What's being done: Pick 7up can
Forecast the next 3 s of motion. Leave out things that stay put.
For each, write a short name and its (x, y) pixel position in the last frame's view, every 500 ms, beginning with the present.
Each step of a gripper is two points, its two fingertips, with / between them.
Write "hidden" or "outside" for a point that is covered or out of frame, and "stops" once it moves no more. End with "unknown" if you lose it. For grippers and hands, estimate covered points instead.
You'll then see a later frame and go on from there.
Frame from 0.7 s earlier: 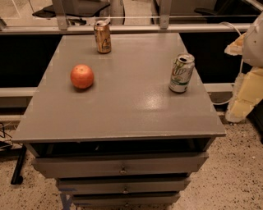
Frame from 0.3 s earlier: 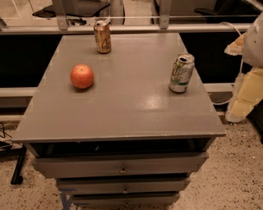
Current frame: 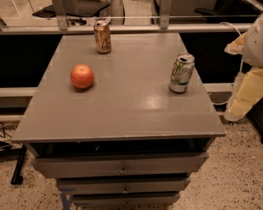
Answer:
green and silver 7up can: (182, 73) (182, 73) (182, 73) (182, 73) (181, 73) (179, 69) (173, 57)
robot gripper: (230, 118)/(226, 50) (218, 107)/(222, 47) (205, 97)/(218, 48) (190, 90)/(204, 52) (178, 83)/(189, 57) (168, 74)/(177, 57) (162, 61)/(170, 45)

